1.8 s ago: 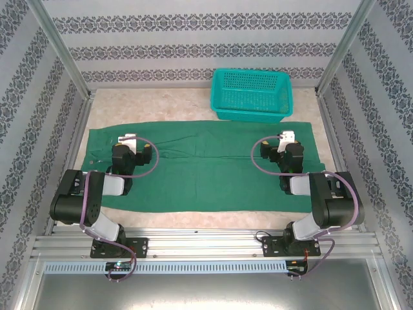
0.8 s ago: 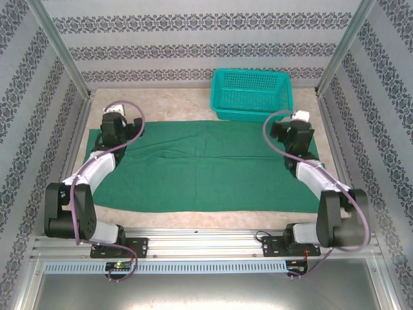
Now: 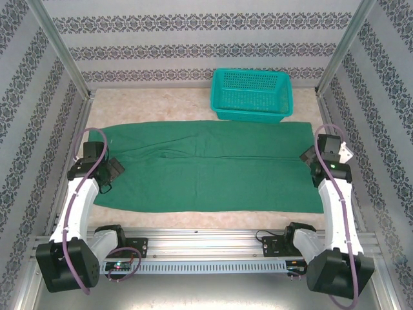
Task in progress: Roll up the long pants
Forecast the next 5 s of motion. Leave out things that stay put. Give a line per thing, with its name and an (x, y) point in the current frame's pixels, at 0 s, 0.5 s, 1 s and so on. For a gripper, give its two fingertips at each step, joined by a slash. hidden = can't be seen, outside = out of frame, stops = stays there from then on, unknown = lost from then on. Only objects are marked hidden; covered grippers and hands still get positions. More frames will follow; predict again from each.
robot's left gripper: (96, 185)/(116, 170) (100, 209)/(115, 190) (95, 210)/(108, 190) (96, 207)/(109, 187) (96, 207)/(109, 188) (97, 205)/(105, 194) (94, 194)/(94, 194) (92, 208)/(100, 192) (94, 213)/(103, 196) (98, 193)/(98, 192) (97, 194)/(97, 194)
robot's right gripper: (312, 157)/(330, 176) (312, 172)/(328, 193) (313, 179)/(328, 200) (324, 190)/(335, 212) (314, 196)/(321, 214) (317, 202)/(319, 206) (320, 200)/(321, 201) (316, 202)/(316, 202) (315, 200)/(315, 201) (314, 199)/(314, 199) (318, 196)/(318, 196)

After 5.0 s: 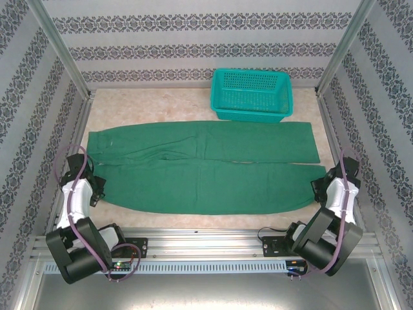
green long pants: (204, 168) (204, 167) (203, 154) (203, 144) (203, 141) (203, 141) (203, 140) (202, 163) (202, 168) stops
robot's left gripper: (96, 194)/(97, 194) (92, 187)/(93, 187) (90, 159)/(90, 158) (98, 125)/(99, 125) (99, 131)/(114, 117) (114, 151)/(114, 151) (116, 153)/(116, 153) (101, 186)/(101, 186) (124, 160)/(129, 157) (138, 168)/(138, 168) (137, 170)/(137, 170)
robot's right gripper: (318, 196)/(318, 196) (324, 193)/(324, 194) (329, 162)/(329, 163) (317, 124)/(317, 125) (307, 112)/(322, 126) (290, 141)/(291, 141) (287, 147)/(287, 148) (293, 174)/(293, 174) (274, 163)/(275, 164) (264, 157)/(265, 157) (269, 172)/(270, 172)

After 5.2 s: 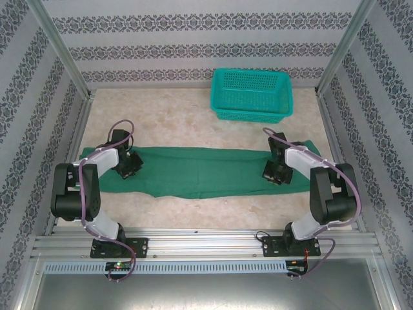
robot's left gripper: (137, 170)/(138, 170) (154, 165)/(167, 160) (168, 166)/(180, 163) (168, 168)/(180, 165) (170, 161)/(183, 159) (173, 162)/(180, 161) (176, 150)/(182, 150) (166, 144)/(174, 143) (150, 165)/(161, 163) (134, 175)/(144, 170) (135, 176)/(141, 170)
robot's right gripper: (274, 181)/(274, 181) (260, 165)/(261, 165) (247, 162)/(247, 162) (252, 137)/(252, 138) (252, 153)/(252, 153) (249, 164)/(249, 164) (248, 164)/(248, 164) (252, 157)/(252, 157) (300, 165)/(315, 178) (307, 180)/(319, 195) (319, 188)/(320, 188)

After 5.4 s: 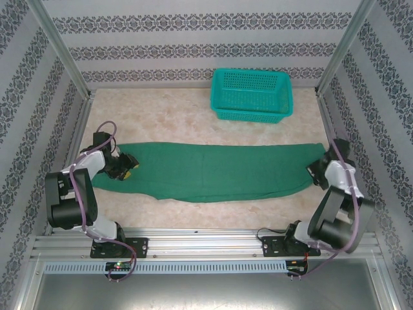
green long pants: (203, 171) (180, 171) (165, 171) (163, 171) (163, 171) (163, 171) (164, 171) (158, 171) (150, 170) (146, 171) (157, 172)
robot's left gripper: (130, 173)/(137, 166) (127, 162)/(133, 155) (128, 162)/(136, 154) (140, 166)/(151, 158) (134, 166)/(147, 160) (141, 168)/(152, 163) (154, 167)/(155, 167) (135, 154)/(135, 154) (96, 160)/(96, 160) (76, 167)/(96, 152) (92, 162)/(102, 153)
robot's right gripper: (315, 177)/(316, 177) (229, 144)/(229, 144) (146, 166)/(158, 164) (185, 157)/(207, 159) (187, 163)/(208, 165) (187, 165)/(207, 167) (188, 169)/(208, 171) (196, 161)/(216, 164) (204, 155)/(223, 159) (197, 157)/(217, 161) (187, 162)/(203, 164)

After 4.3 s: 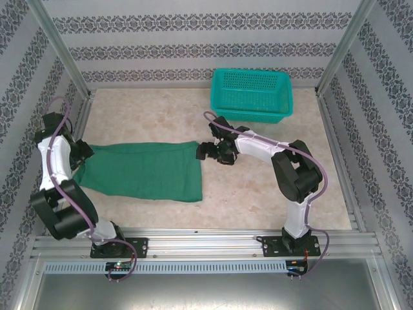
green long pants: (142, 170) (153, 171) (163, 172) (174, 171) (185, 170) (188, 169) (186, 169) stops
robot's left gripper: (80, 164)/(89, 157) (82, 161)/(101, 146) (99, 157)/(104, 153) (123, 164)/(140, 153) (131, 167)/(141, 161) (138, 163)/(138, 163) (130, 151)/(130, 151) (119, 162)/(125, 159) (115, 188)/(134, 174) (134, 181)/(135, 180) (129, 167)/(134, 163)
robot's right gripper: (201, 158)/(220, 162) (192, 159)/(211, 162) (201, 169)/(201, 169) (239, 166)/(249, 169) (235, 165)/(246, 167) stops

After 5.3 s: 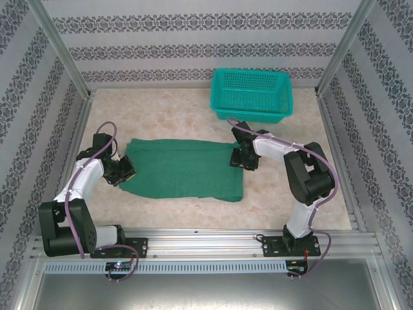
green long pants: (183, 169) (183, 169) (183, 169) (183, 169) (183, 169) (183, 169) (182, 166) (181, 163) (179, 166) (179, 166) (190, 163)
robot's left gripper: (133, 175)/(134, 175) (124, 195)/(141, 181) (132, 187)/(132, 187) (125, 181)/(131, 176) (118, 192)/(134, 179) (130, 185)/(130, 185) (129, 159)/(130, 158) (162, 112)/(163, 111) (116, 158)/(119, 155) (109, 160)/(121, 149) (125, 148)/(137, 139)

